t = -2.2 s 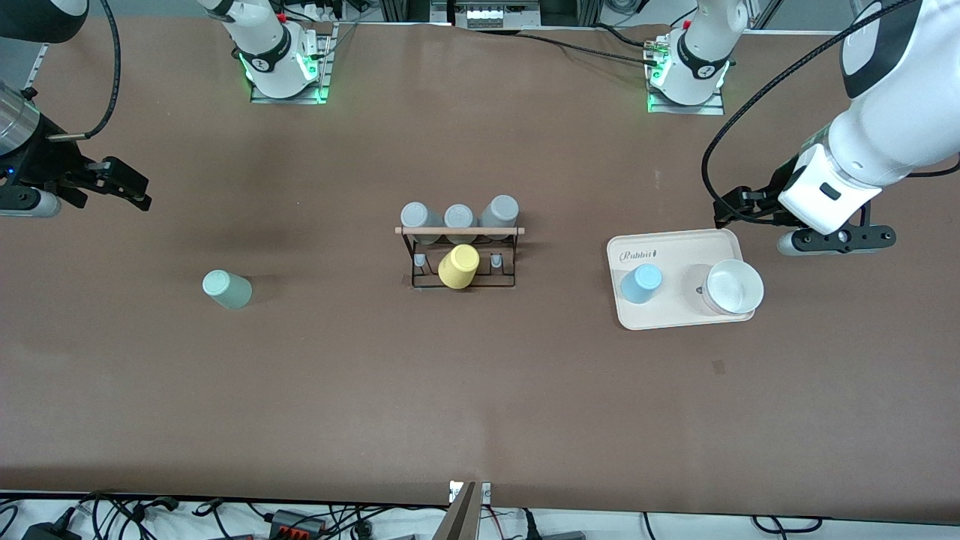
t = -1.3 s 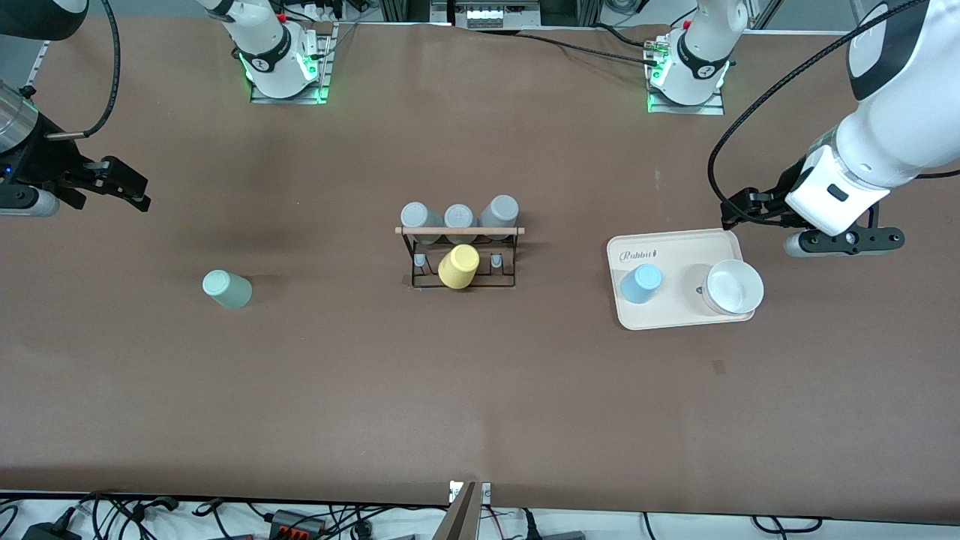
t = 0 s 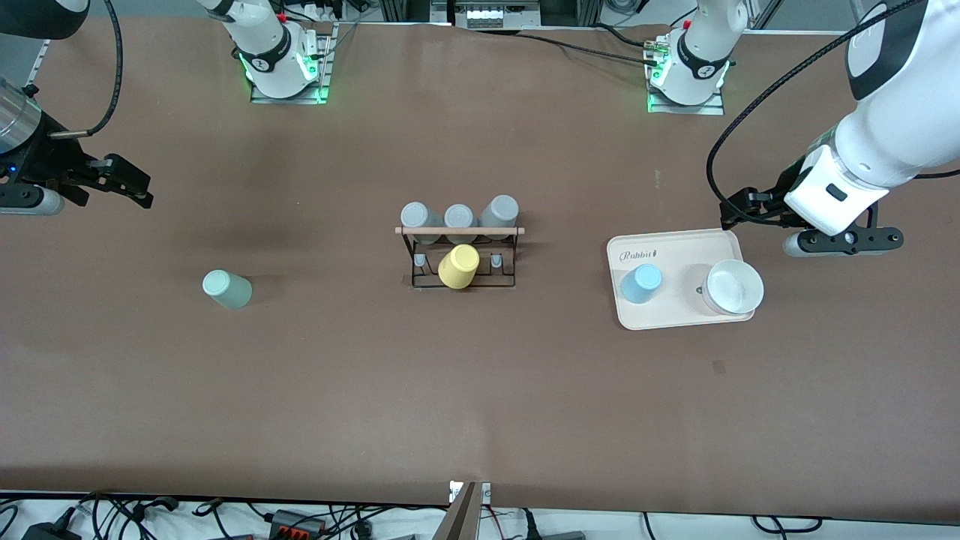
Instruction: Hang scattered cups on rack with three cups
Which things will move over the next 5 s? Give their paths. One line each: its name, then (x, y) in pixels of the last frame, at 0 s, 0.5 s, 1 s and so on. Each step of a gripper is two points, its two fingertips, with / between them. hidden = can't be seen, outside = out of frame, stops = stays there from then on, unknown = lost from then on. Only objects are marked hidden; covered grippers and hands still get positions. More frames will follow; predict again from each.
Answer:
light blue cup: (641, 283) (641, 283) (641, 283) (641, 283) (641, 283) (641, 283) (641, 283) (641, 283) (631, 283) (607, 281) (594, 280)
robot's left gripper: (725, 225)/(780, 223) (725, 225)/(780, 223) (725, 225)/(780, 223) (725, 225)/(780, 223) (726, 226)/(780, 224) (694, 278)/(740, 276) (646, 294)/(688, 297) (634, 284)/(675, 289) (627, 282)/(660, 285) (615, 280)/(644, 286) (540, 256)/(574, 261)
robot's right gripper: (88, 201)/(147, 203) (88, 201)/(147, 203) (88, 201)/(147, 203) (88, 201)/(147, 203) (107, 216)/(163, 218) (124, 231)/(177, 233) (151, 261)/(198, 260) (173, 280)/(216, 277) (192, 286)/(233, 283) (195, 286)/(235, 283) (200, 286)/(233, 283)

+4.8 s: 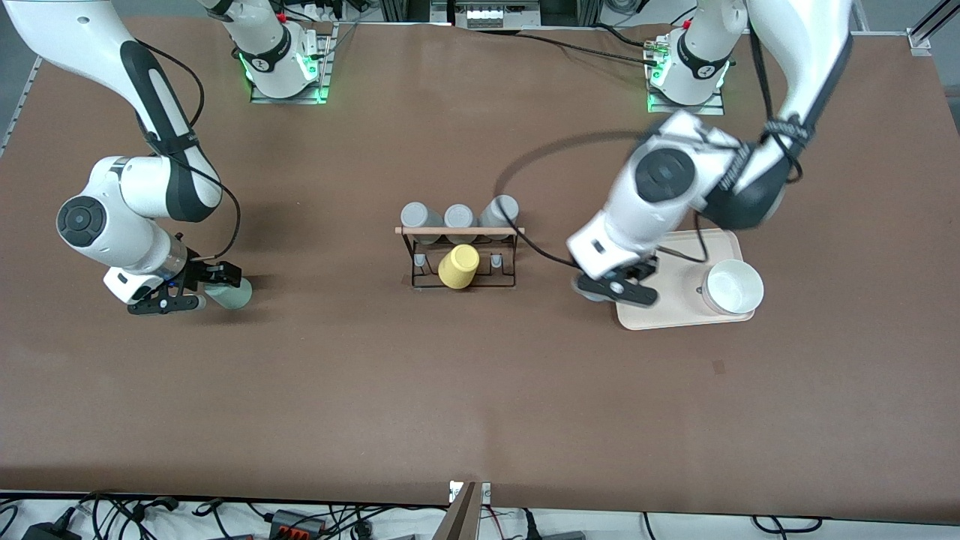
pale green cup: (226, 288) (226, 291) (225, 295) (239, 290) (258, 282) (292, 275) (352, 267) (411, 260) (416, 263) stops
light blue cup: (594, 280) hidden hidden hidden hidden (497, 268) stops
robot's left gripper: (584, 271)/(616, 278) (500, 254)/(533, 256) (488, 257)/(519, 259) (490, 273)/(530, 274) (605, 312)/(655, 304) (722, 302)/(776, 296) (748, 258)/(802, 253) (737, 243)/(793, 237) (735, 230)/(792, 224) (730, 222)/(786, 217) (729, 223)/(785, 217)
robot's right gripper: (196, 286)/(235, 283) (204, 287)/(230, 284) (201, 291)/(229, 288) (184, 292)/(213, 289) (195, 282)/(227, 280) (281, 262)/(313, 265) (357, 251)/(389, 256) (389, 243)/(419, 250) (404, 255)/(432, 261) (395, 259)/(432, 267) (326, 274)/(377, 278)

